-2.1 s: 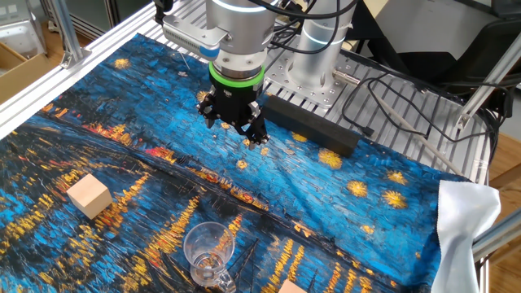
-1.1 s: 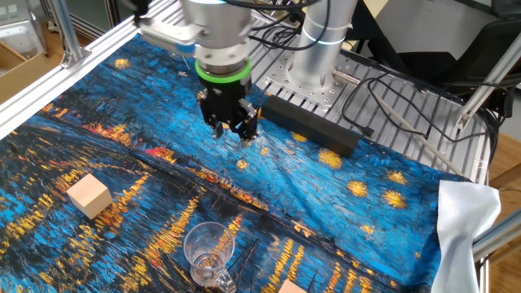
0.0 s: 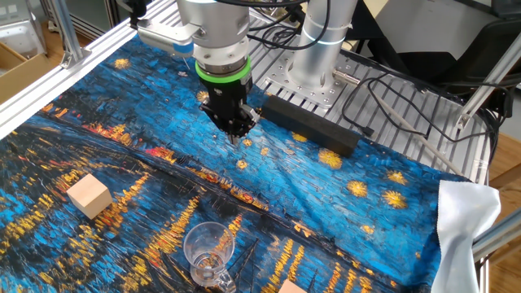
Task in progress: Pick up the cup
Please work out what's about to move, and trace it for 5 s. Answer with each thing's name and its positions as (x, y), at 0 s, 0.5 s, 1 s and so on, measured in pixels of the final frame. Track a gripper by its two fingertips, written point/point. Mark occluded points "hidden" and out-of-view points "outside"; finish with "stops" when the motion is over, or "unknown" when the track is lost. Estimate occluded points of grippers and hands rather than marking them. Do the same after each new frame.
gripper: (236, 142)/(236, 142) (237, 142)/(237, 142) (238, 143)/(238, 143) (246, 150)/(246, 150) (254, 163)/(252, 162) (265, 173)/(245, 160) (269, 172)/(245, 161) (266, 174)/(244, 164) (259, 178)/(251, 174) stops

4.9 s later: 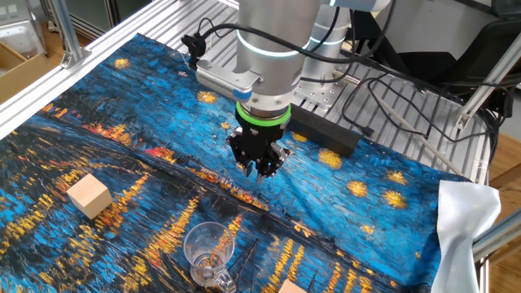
gripper: (260, 179)/(252, 175) (259, 179)/(251, 175) (260, 178)/(251, 175) (260, 178)/(252, 174) (256, 181)/(251, 179) (251, 197)/(246, 194) (244, 225)/(228, 216) (244, 250)/(201, 222) (236, 263)/(191, 234) (227, 268)/(182, 239) (232, 269)/(189, 241)

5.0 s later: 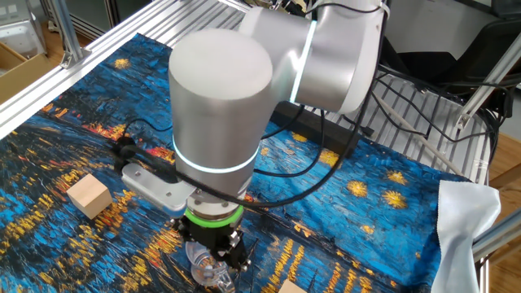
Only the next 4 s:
clear plastic cup with handle: (210, 258) (212, 257) (212, 255) (215, 230) (220, 198) (224, 173) (221, 160) (218, 155) (217, 155)
gripper: (233, 268)/(189, 240) (234, 265)/(193, 239) (234, 262)/(192, 240) (235, 230)/(192, 210) (244, 193)/(199, 175) (249, 167)/(202, 150) (244, 153)/(196, 138) stops

